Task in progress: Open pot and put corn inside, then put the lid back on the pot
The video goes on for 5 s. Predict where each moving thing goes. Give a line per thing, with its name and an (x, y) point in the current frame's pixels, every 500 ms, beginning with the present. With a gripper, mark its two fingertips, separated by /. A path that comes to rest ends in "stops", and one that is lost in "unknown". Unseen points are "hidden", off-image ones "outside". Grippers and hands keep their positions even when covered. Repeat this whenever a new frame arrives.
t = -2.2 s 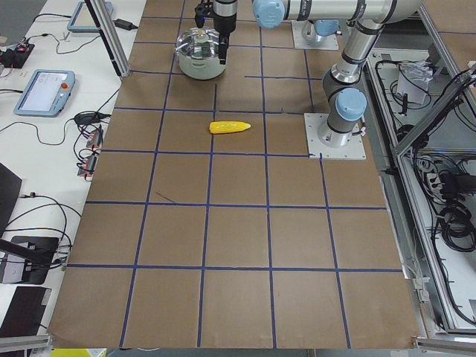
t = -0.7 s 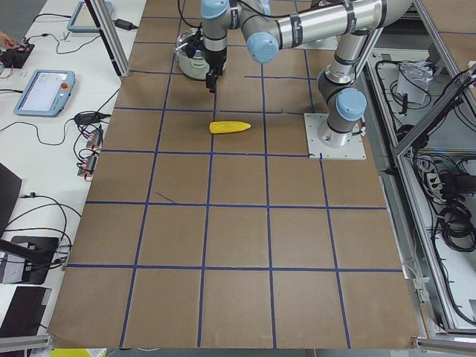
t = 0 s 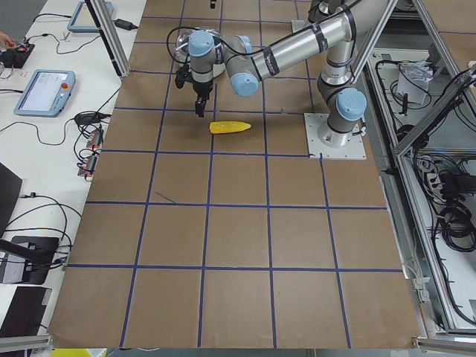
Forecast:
yellow corn cob: (229, 127) (229, 127) (229, 127) (229, 127) (229, 127) (229, 127) (228, 126) (227, 124) (226, 119) (224, 113) (221, 75)
glass pot lid: (200, 42) (200, 42) (200, 42) (200, 42) (200, 42) (200, 42) (200, 42) (200, 42) (197, 33) (194, 24) hidden
robot's left gripper: (202, 116)/(206, 100) (210, 122)/(210, 106) (218, 133)/(216, 119) (219, 135)/(216, 121) (219, 132)/(216, 118) (219, 132)/(217, 118) (220, 129)/(218, 118) (218, 125)/(217, 121) (215, 122)/(214, 119) (213, 115)/(212, 113) (212, 89)/(211, 87)
robot's right gripper: (212, 8)/outside (208, 19)/(205, 9) (202, 34)/(198, 23) (195, 33)/(195, 22) (194, 35)/(196, 24) (195, 37)/(197, 27) (197, 39)/(199, 29) (199, 39)/(200, 32) (200, 38)/(201, 32) (194, 26)/(195, 20) (188, 3)/outside

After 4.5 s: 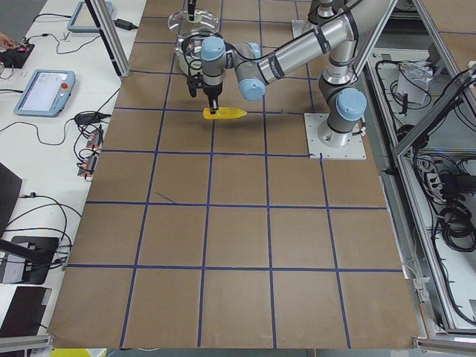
yellow corn cob: (224, 113) (221, 73) (216, 46) (207, 40) (202, 40) (200, 48) (199, 51) stops
glass pot lid: (193, 23) hidden hidden hidden hidden hidden hidden hidden hidden (199, 41) (199, 41)
robot's left gripper: (213, 115)/(212, 113) (212, 87)/(211, 84) (206, 45)/(205, 43) (195, 38)/(194, 36) (194, 42)/(189, 34) (201, 59)/(195, 44) (203, 87)/(202, 70) (212, 77)/(211, 59) (212, 59)/(213, 41) (215, 55)/(216, 38) (222, 57)/(222, 39)
robot's right gripper: (193, 25)/(194, 18) (188, 2)/outside outside outside outside outside outside (211, 7)/(212, 1) (204, 23)/(205, 17) (198, 38)/(199, 32) (197, 39)/(197, 33)

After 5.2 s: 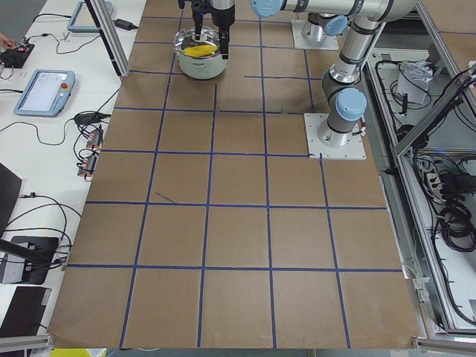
robot's right gripper: (197, 39)/(198, 34) (198, 40)/(199, 34) (198, 39)/(199, 33) (198, 39)/(199, 33) (199, 39)/(200, 33) (200, 39)/(200, 33) (194, 33)/(195, 22) (194, 3)/outside outside outside outside

